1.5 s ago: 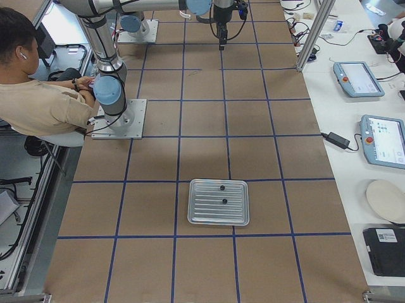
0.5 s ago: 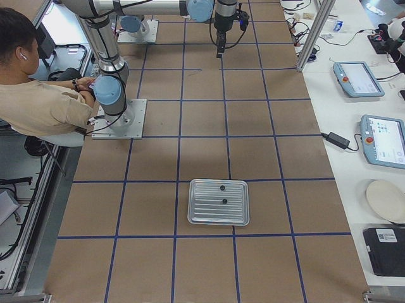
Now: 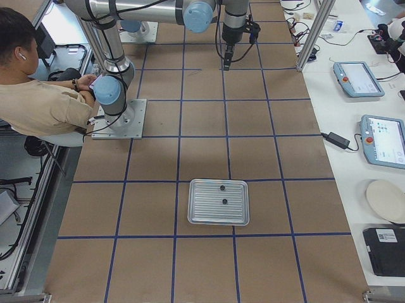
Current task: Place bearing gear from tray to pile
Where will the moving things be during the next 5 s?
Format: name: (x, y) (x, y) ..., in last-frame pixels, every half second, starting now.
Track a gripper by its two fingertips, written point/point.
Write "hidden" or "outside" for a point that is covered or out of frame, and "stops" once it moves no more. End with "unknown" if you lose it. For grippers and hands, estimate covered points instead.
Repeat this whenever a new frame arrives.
robot's right gripper: (236, 68)/(234, 82) (236, 117)/(238, 135) (229, 170)/(235, 189) (228, 188)/(235, 206) (222, 191)/(228, 209) (219, 195)/(223, 210) (220, 195)/(224, 210) (223, 194)/(227, 209) (223, 197)/(226, 208) stops

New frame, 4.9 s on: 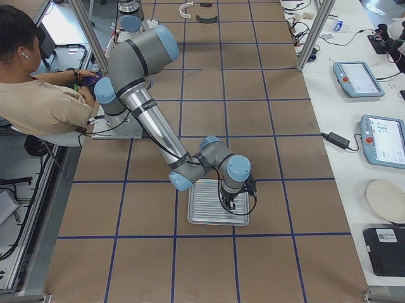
small black bearing gear: hidden hidden hidden (249, 107) (234, 90) (218, 73) (207, 60) hidden hidden hidden hidden
robot's left gripper: outside outside outside outside outside outside outside (219, 1)/(219, 8) (215, 31)/(216, 39) (211, 45)/(211, 53) (210, 51)/(210, 59)
robot's right gripper: (224, 197)/(226, 206) (226, 198)/(227, 202) (241, 165)/(242, 169) (248, 107)/(249, 110) (226, 69)/(226, 72) (207, 55)/(207, 57) (215, 51)/(215, 58) (232, 60)/(231, 72) (238, 90)/(240, 104) (225, 126)/(235, 140) (213, 161)/(227, 175)

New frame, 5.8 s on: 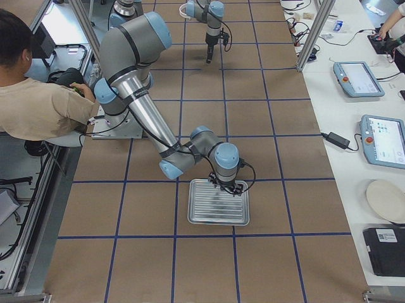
small black bearing gear: (208, 61) (212, 58) (215, 55) hidden hidden hidden hidden hidden hidden hidden hidden
small black bearing gear: (222, 187) (222, 187) (222, 187) (224, 185) (228, 180) (228, 164) (223, 125) (218, 86) (213, 60) (210, 60) (207, 59)
robot's left gripper: (209, 56)/(208, 62) (208, 58)/(208, 62) (211, 57)/(211, 59) (228, 36)/(228, 38) (231, 12)/(231, 14) (223, 2)/(223, 4) (214, 4)/(214, 5) (210, 10)/(210, 11) (209, 11)/(208, 12) (210, 8)/(209, 11) outside/(221, 4)
robot's right gripper: (217, 186)/(234, 195) (217, 186)/(233, 194) (217, 185)/(231, 192) (218, 186)/(230, 192) (223, 187)/(228, 189) (234, 167)/(238, 169) (239, 118)/(243, 120) (227, 72)/(229, 74) (210, 56)/(211, 59) (208, 55)/(209, 59) (225, 40)/(226, 51)

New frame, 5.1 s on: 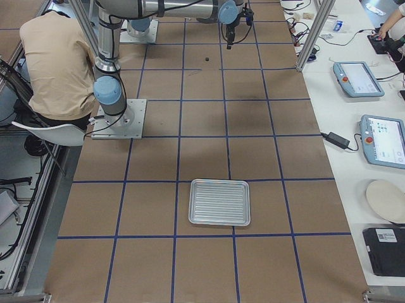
robot's left gripper: outside/(222, 4) (224, 15)/(225, 23) (216, 36)/(218, 44) (210, 46)/(212, 55) (207, 51)/(208, 59) (206, 53)/(207, 60) (206, 55)/(207, 61) (207, 57)/(207, 60) (218, 45)/(219, 47) (229, 11)/(229, 13) outside

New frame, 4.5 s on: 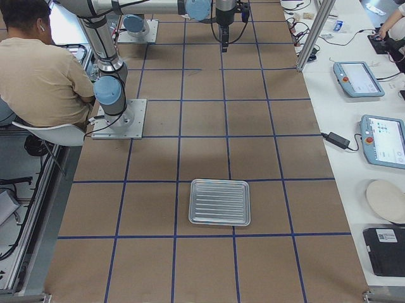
robot's left gripper: (229, 10)/(229, 12) outside (214, 3)/(214, 4) (210, 8)/(210, 10) (207, 9)/(207, 10) (207, 9)/(207, 11) (210, 1)/(209, 6) outside outside outside outside

